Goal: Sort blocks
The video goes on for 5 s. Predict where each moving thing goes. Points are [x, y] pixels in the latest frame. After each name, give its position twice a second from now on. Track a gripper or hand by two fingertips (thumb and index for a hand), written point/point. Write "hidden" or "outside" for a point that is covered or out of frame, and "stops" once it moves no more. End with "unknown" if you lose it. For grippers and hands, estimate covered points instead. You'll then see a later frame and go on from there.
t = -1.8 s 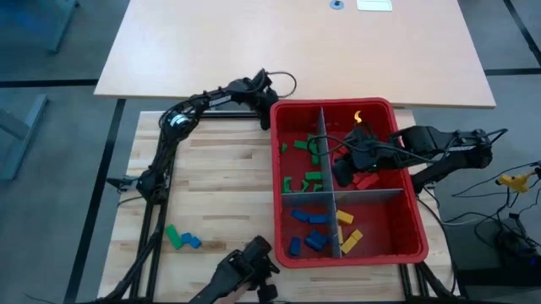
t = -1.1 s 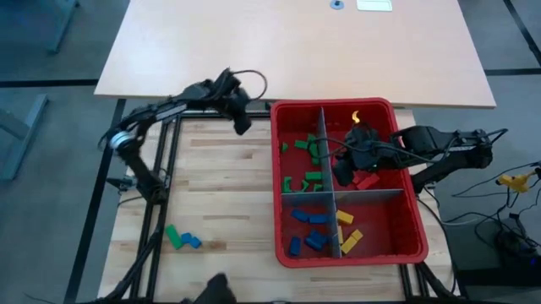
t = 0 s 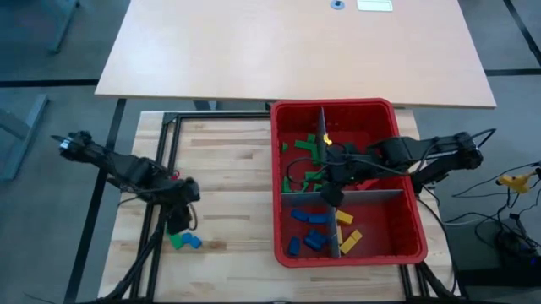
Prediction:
blue cube: [186, 238] [186, 238] hidden hidden hidden hidden hidden hidden hidden hidden [284, 216]
left gripper: [189, 222]/[179, 225] [191, 228]/[179, 234] [195, 230]/[182, 238] [195, 231]/[182, 239] [195, 232]/[182, 240] [195, 233]/[183, 242] [195, 234]/[184, 242] [194, 235]/[185, 242] [209, 230]/[202, 238] [246, 220]/[241, 229] [285, 211]/[281, 221]
right gripper: [321, 170]/[324, 178] [322, 169]/[325, 177] [322, 169]/[325, 177] [322, 169]/[325, 177] [322, 169]/[325, 177] [322, 169]/[325, 177] [322, 169]/[325, 177] [322, 169]/[325, 177] [324, 168]/[326, 176] [328, 165]/[331, 173] [333, 162]/[336, 170]

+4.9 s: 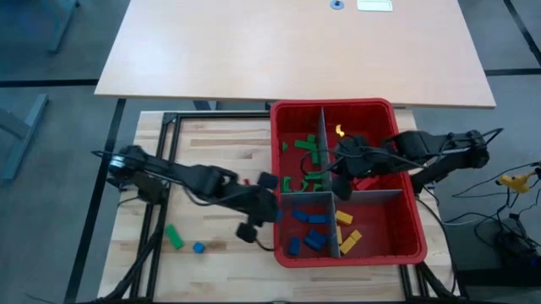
blue cube: [278, 215] [290, 219] [288, 223] [287, 226] stops
blue cube: [199, 247] hidden hidden hidden hidden hidden hidden hidden hidden hidden [291, 212]
left gripper: [279, 210]/[276, 220] [273, 215]/[267, 226] [243, 222]/[234, 232] [213, 230]/[201, 239] [201, 242]/[188, 252] [203, 242]/[190, 252] [203, 243]/[193, 252] [212, 238]/[205, 246] [231, 229]/[223, 238] [268, 215]/[261, 227] [290, 201]/[283, 215]

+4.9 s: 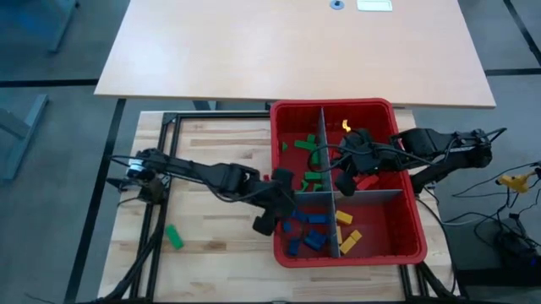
red divided bin: [346, 182] [315, 193] [305, 196] stops
blue cube: [287, 226] [258, 222] [248, 220] stops
blue cube: [295, 214] [266, 209] [257, 207] stops
long green block: [174, 236] [174, 236] [174, 236] hidden hidden hidden hidden hidden hidden hidden [205, 235]
left gripper: [296, 204]/[289, 218] [263, 196]/[258, 209] [218, 193]/[211, 206] [190, 224]/[177, 234] [183, 233]/[168, 241] [180, 234]/[165, 241] [181, 234]/[166, 241] [180, 234]/[167, 241] [182, 234]/[172, 239] [196, 233]/[187, 239] [213, 233]/[204, 240]

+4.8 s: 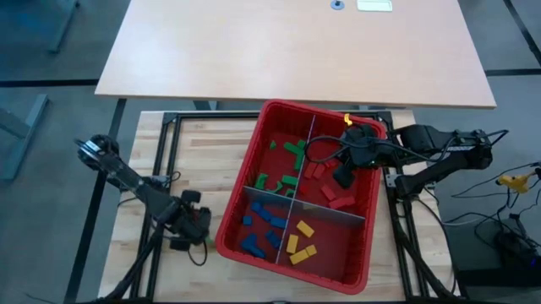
red divided bin: [304, 197] [309, 198] [313, 199] [317, 200] stops
blue cube: [247, 220] [251, 220] [255, 220] [258, 220] stops
blue cube: [257, 207] [261, 207] [265, 207] [268, 207] [266, 209] stops
long green block: [205, 235] hidden hidden hidden [221, 245] [220, 245] [219, 245] [219, 244] [219, 244] [218, 244] [211, 241]
left gripper: [209, 232]/[200, 239] [219, 233]/[210, 240] [229, 235]/[220, 242] [236, 236]/[226, 244] [232, 238]/[219, 248] [224, 237]/[211, 247] [225, 238]/[213, 248] [229, 240]/[217, 250] [231, 241]/[220, 251] [232, 241]/[222, 251] [225, 240]/[217, 248]

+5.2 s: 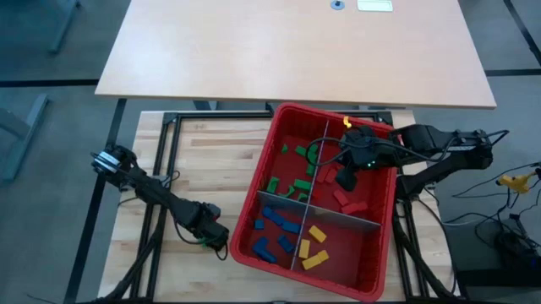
red divided bin: [317, 202] [317, 202] [317, 202] [317, 202] [317, 202] [317, 202] [315, 201] [302, 197] [290, 193] [264, 187] [233, 183]
blue cube: [259, 224] [259, 224] [259, 224] [259, 224] [259, 224] [259, 224] [257, 224] [246, 223] [236, 222] [219, 228] [198, 237]
blue cube: [267, 212] [267, 212] [267, 212] [267, 212] [267, 212] [267, 212] [265, 212] [254, 211] [244, 210] [223, 215] [198, 223]
long green block: [208, 240] [211, 213] [214, 187] [217, 160] [258, 152] [287, 156] hidden hidden [276, 148] [244, 150] [201, 153]
left gripper: [221, 239]/[215, 247] [221, 213]/[215, 222] [220, 188]/[215, 196] [219, 162]/[216, 171] [260, 155]/[255, 162] [288, 156]/[283, 165] [284, 151]/[279, 166] [277, 153]/[272, 167] [270, 155]/[266, 168] [240, 159]/[235, 171] [202, 164]/[198, 176]
right gripper: [339, 155]/[341, 162] [339, 154]/[341, 162] [338, 154]/[341, 162] [338, 154]/[341, 161] [338, 154]/[341, 161] [338, 154]/[341, 161] [338, 154]/[341, 161] [339, 153]/[341, 161] [339, 153]/[341, 161] [339, 146]/[342, 153] [340, 136]/[343, 142]

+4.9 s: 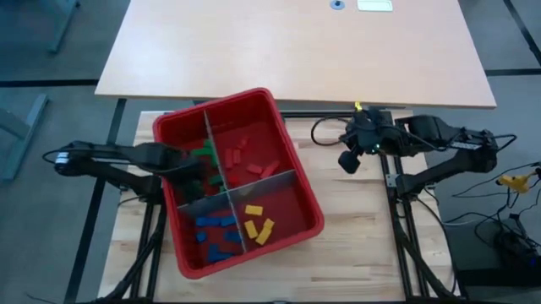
red divided bin: [236, 182] [224, 191] [219, 193] [220, 184] stops
blue cube: [201, 236] [183, 240] [179, 240] [181, 230] stops
blue cube: [201, 222] [186, 225] [182, 225] [183, 216] stops
left gripper: [203, 164]/[199, 176] [197, 165]/[194, 177] [205, 157]/[203, 170] [211, 139]/[211, 152] [205, 133]/[200, 144] [202, 132]/[198, 143] [205, 138]/[200, 148] [207, 143]/[202, 154] [209, 147]/[204, 157] stops
right gripper: [340, 137]/[343, 144] [339, 131]/[342, 138] [339, 132]/[342, 139] [339, 133]/[342, 139] [311, 122]/[315, 127] [292, 115]/[297, 121] [288, 114]/[293, 121] [284, 113]/[289, 121] [282, 112]/[288, 121] [284, 113]/[291, 121] [287, 113]/[293, 121]
hand on the right: outside outside outside outside outside outside outside outside [313, 289]/[328, 282] [320, 290]/[334, 283] [327, 291]/[340, 284]

